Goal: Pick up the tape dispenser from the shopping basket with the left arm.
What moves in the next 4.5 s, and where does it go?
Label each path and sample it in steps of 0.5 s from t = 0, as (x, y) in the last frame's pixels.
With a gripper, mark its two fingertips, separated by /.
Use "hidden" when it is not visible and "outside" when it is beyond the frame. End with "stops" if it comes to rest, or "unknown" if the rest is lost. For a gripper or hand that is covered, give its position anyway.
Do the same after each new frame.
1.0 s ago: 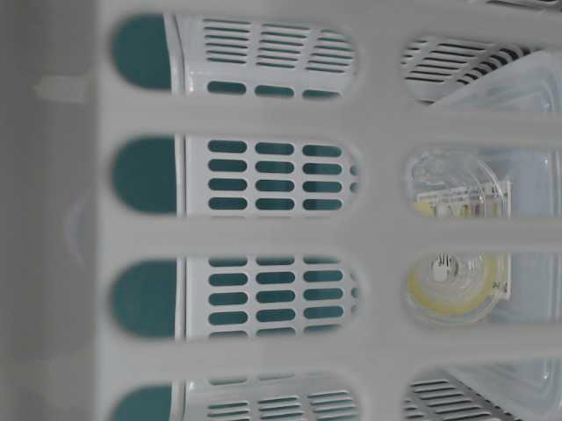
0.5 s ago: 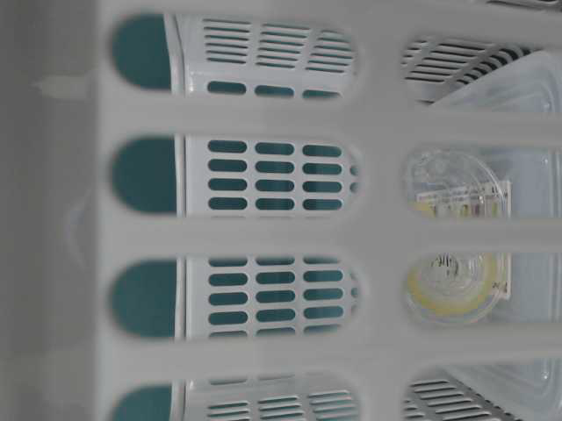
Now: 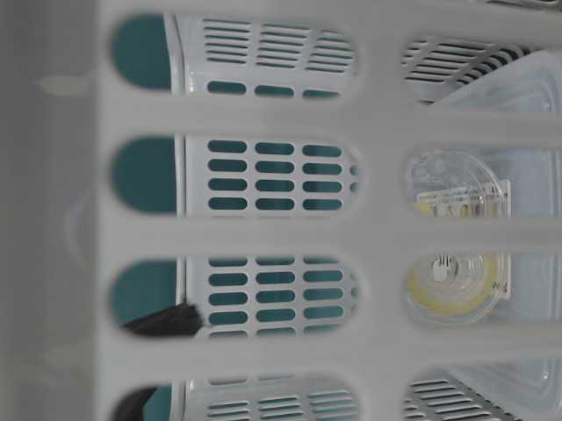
clear tape dispenser with yellow tape: (456, 237) (456, 237) (441, 237) (335, 237) (140, 236) (142, 231) (144, 230) (146, 233) (152, 237) (154, 238)
black two-finger gripper: (201, 323)/(195, 309) (339, 289)/(334, 273) (490, 285)/(482, 270) (353, 283)/(348, 271) (157, 284)/(159, 271) (160, 277)/(162, 265) (162, 276)/(164, 264) (163, 280)/(166, 267) (167, 285)/(171, 270) (169, 286)/(173, 272)

